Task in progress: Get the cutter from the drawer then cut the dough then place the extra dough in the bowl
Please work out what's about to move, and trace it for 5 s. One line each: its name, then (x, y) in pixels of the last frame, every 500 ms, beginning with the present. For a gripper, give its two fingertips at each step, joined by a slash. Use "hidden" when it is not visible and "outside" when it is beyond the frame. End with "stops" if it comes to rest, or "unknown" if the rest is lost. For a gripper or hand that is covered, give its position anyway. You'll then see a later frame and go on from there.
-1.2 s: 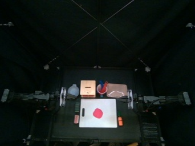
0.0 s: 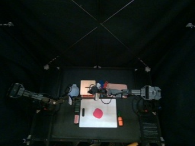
robot's left gripper: (80, 98)/(80, 98) (83, 98)/(83, 98) (87, 100)/(87, 100) (86, 100)/(90, 101) (86, 97)/(89, 97) (85, 95)/(89, 95) (86, 95)/(89, 94) (87, 95)/(90, 95) (87, 96)/(90, 96) (87, 99)/(90, 99) (87, 101)/(89, 102)

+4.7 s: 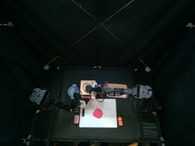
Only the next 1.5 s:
robot's left gripper: (87, 100)/(90, 100) (87, 102)/(89, 103) (87, 104)/(89, 104) (87, 104)/(90, 105)

